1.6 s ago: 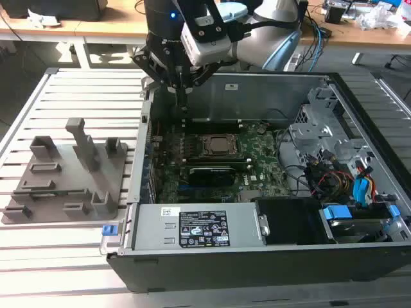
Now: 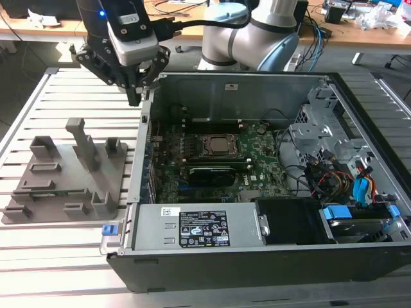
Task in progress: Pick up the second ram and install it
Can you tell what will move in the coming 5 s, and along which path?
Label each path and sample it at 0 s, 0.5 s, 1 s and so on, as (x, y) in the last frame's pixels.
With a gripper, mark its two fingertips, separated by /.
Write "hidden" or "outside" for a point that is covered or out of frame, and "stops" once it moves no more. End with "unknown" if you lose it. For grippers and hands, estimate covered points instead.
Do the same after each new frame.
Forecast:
gripper: (126, 109)/(125, 109) (111, 110)/(111, 110) (99, 110)/(99, 110) (88, 110)/(87, 110) (76, 110)/(76, 110) (65, 110)/(64, 110) (52, 110)/(51, 110) (39, 111)/(39, 111) (32, 111)/(32, 111) (29, 111)/(28, 111) (27, 111)/(27, 111)

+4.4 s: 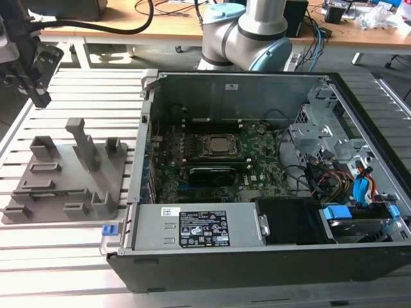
gripper: (29, 111)/(29, 111) (29, 111)/(28, 111) (18, 112)/(18, 112) (5, 114)/(4, 114) (0, 117)/outside outside outside outside stops

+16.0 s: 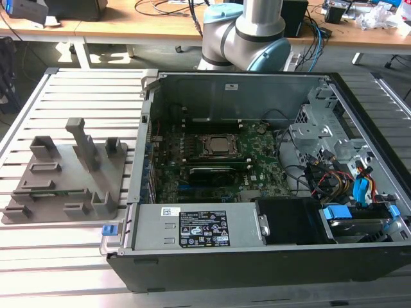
gripper: outside outside (1, 114)/(0, 114) outside (1, 113)/outside (2, 112)/outside (3, 113)/outside (4, 114)/outside (4, 114)/outside (6, 117)/(0, 126) (8, 120)/(2, 129)

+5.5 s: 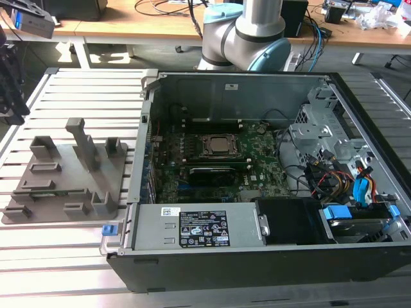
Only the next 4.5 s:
gripper: (9, 121)/(3, 130) (10, 123)/(4, 132) (11, 125)/(6, 134) (12, 127)/(7, 135) (14, 128)/(8, 137) (15, 130)/(10, 139) (17, 132)/(12, 141) (18, 134)/(13, 143) (20, 136)/(15, 145) (21, 139)/(17, 148)

